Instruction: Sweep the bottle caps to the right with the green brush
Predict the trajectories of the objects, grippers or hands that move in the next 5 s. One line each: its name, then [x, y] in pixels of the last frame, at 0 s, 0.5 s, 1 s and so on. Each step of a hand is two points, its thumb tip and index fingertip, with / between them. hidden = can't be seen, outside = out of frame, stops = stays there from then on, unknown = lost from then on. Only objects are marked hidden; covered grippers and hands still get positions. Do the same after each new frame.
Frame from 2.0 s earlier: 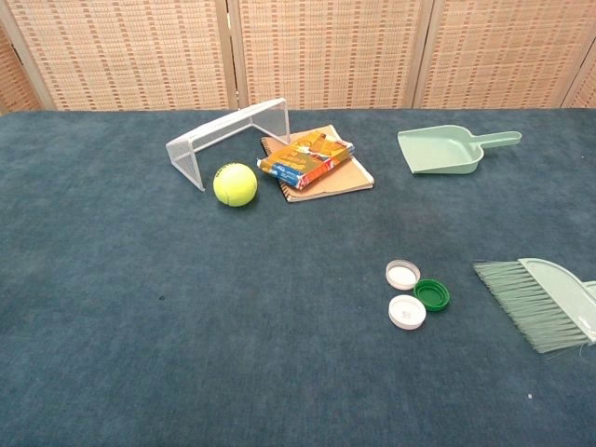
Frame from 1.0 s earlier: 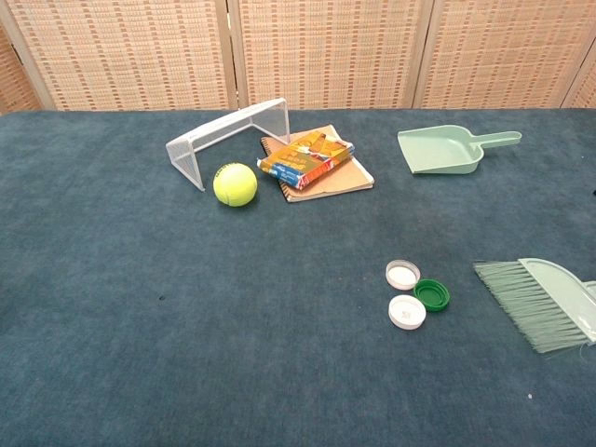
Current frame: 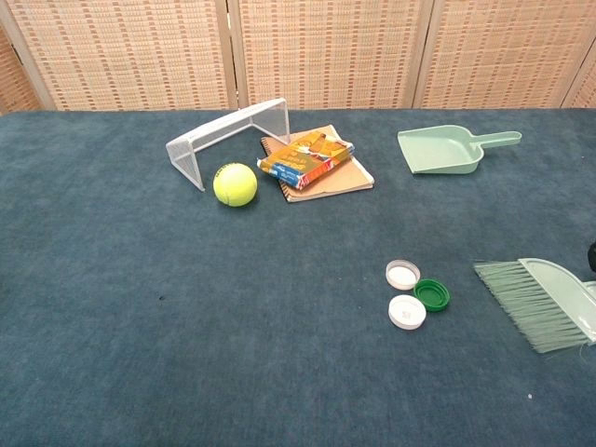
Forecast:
green hand brush: [564, 302] [565, 303] [568, 308] [568, 309] [563, 296] [547, 270] [477, 252] [412, 278] [417, 280] [446, 271] [490, 252]
translucent bottle cap: [402, 275] [402, 275] [402, 275] [402, 275] [402, 275] [402, 275] [402, 275] hidden hidden hidden [427, 254]
white bottle cap: [407, 312] [407, 312] [407, 312] [407, 312] [407, 312] [407, 312] [407, 312] hidden hidden hidden [457, 294]
silver robot hand: outside [594, 312]/[591, 224] [594, 315]/[594, 224] [594, 314]/[594, 219] [594, 295]/[594, 193] [587, 256]/[579, 143] [537, 219]/[490, 102] [458, 236]/[388, 132] [452, 241]/[379, 149] [478, 235]/[406, 153] [519, 220]/[450, 145]

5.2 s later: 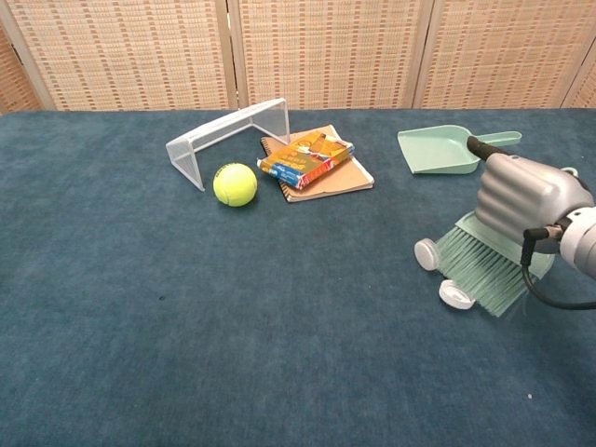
green hand brush: [508, 244] [553, 217] [546, 187] [486, 185] [413, 219] [425, 234] [472, 229] [529, 221] [578, 210] [583, 188] [560, 145]
translucent bottle cap: [427, 254] [402, 267] [398, 271] [398, 271] [398, 271] hidden [426, 269] [479, 263] [541, 253] [567, 244] [551, 235]
white bottle cap: [457, 294] [458, 296] [456, 298] [456, 298] [456, 298] [456, 298] [482, 293] [536, 288] [584, 286] [594, 286] [594, 286]
silver robot hand: [535, 214]/[468, 142] [577, 185]/[506, 105] [587, 153]/[526, 54] [538, 148]/[488, 36] [458, 181]/[405, 75] [462, 195]/[397, 105] [506, 192]/[437, 109] [559, 186]/[492, 108] [594, 177]/[555, 99] [594, 154]/[590, 68] [594, 107]/[594, 5]

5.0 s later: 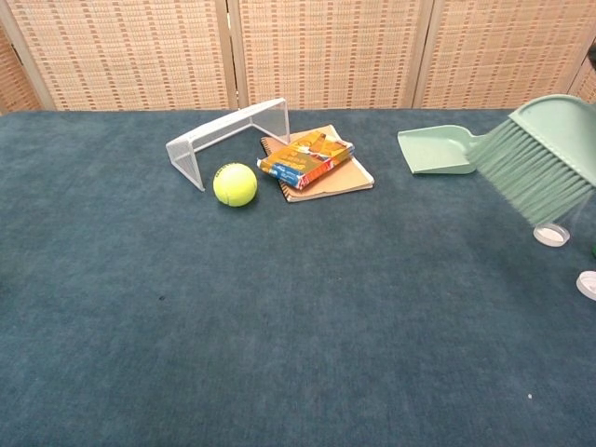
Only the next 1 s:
green hand brush: [560, 145] [493, 235] [490, 289]
silver robot hand: [594, 107]/[594, 5] [550, 204]/[539, 92] [537, 272]/[526, 181]

